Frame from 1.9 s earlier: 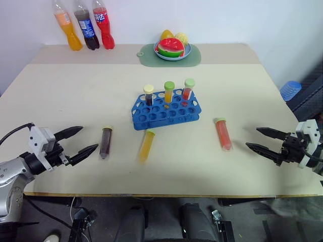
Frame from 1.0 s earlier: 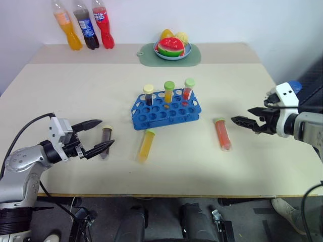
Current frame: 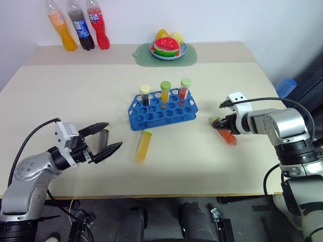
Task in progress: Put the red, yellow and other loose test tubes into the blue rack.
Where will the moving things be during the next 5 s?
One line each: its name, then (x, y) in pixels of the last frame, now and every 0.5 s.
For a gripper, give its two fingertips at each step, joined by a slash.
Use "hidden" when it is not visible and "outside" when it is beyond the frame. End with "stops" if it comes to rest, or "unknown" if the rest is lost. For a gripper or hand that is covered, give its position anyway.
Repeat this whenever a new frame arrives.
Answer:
red test tube with green cap: (224, 131) (199, 110) (186, 92) (185, 96) (187, 102) (192, 106) (195, 107) stops
left gripper: (109, 123)/(123, 142) (108, 117)/(122, 136) (112, 117)/(126, 134) (109, 118)/(125, 135) (110, 118)/(125, 135) (109, 123)/(122, 140) (124, 124)/(136, 131) (144, 123)/(155, 123) (145, 129)/(153, 131) (148, 134)/(153, 141) (146, 146)/(149, 151)
right gripper: (217, 123)/(212, 126) (201, 98)/(190, 105) (193, 79)/(180, 82) (191, 84)/(179, 87) (197, 82)/(182, 91) (189, 111)/(178, 115) (200, 133)/(193, 145) (215, 141)/(212, 163) (216, 144)/(213, 167) (212, 144)/(208, 169) (212, 142)/(207, 166)

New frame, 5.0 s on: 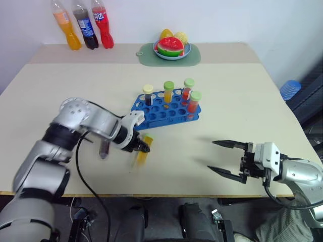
yellow test tube with green cap: (144, 150) (153, 135) (170, 104) (174, 102) (174, 102) (174, 101) (175, 101) (174, 101) (169, 100) (171, 101) (174, 107)
left gripper: (146, 146)/(149, 151) (154, 133)/(159, 138) (167, 100)/(176, 106) (170, 97)/(180, 104) (171, 98)/(180, 104) (170, 97)/(180, 103) (172, 97)/(181, 104) (171, 97)/(180, 103) (165, 96)/(175, 102) (167, 98)/(177, 104) (171, 103)/(180, 110)
right gripper: (212, 142)/(207, 166) (209, 136)/(204, 159) (209, 134)/(205, 156) (213, 134)/(208, 157) (213, 133)/(208, 155) (213, 132)/(208, 154) (213, 132)/(207, 154) (215, 129)/(208, 150) (222, 129)/(214, 149) stops

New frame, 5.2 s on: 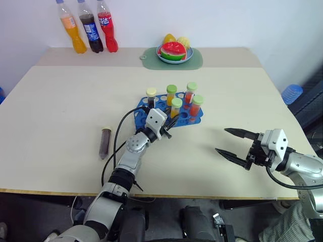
dark test tube with cream cap: (105, 143) (105, 143) (105, 143) (105, 143) (105, 143) (104, 139) (146, 88) (151, 99) (151, 91) (144, 97) (139, 105)
left gripper: (171, 107)/(180, 114) (168, 94)/(189, 109) (102, 107)/(108, 99) (101, 121)/(110, 119) (103, 132)/(110, 134) (105, 137)/(111, 140) (142, 86)/(152, 92) (147, 96)/(154, 101) (148, 89)/(156, 95) (140, 96)/(150, 100) (135, 105)/(147, 108)
right gripper: (224, 129)/(215, 148) (221, 130)/(211, 149) (219, 131)/(210, 150) (211, 130)/(204, 149) (212, 132)/(205, 151) (212, 133)/(205, 152) (212, 129)/(205, 148) (217, 130)/(209, 149) stops

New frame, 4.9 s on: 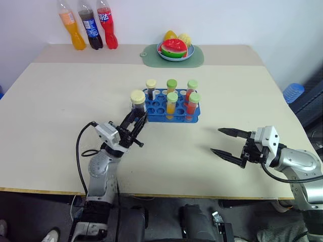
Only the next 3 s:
dark test tube with cream cap: (139, 108) (136, 93) (144, 95) (146, 98) (151, 97) (153, 100) (153, 104)
left gripper: (136, 108)/(147, 112) (132, 93)/(144, 95) (140, 94)/(150, 98) (142, 96)/(152, 100) (147, 96)/(157, 99) (148, 98)/(159, 103) (149, 101)/(161, 108)

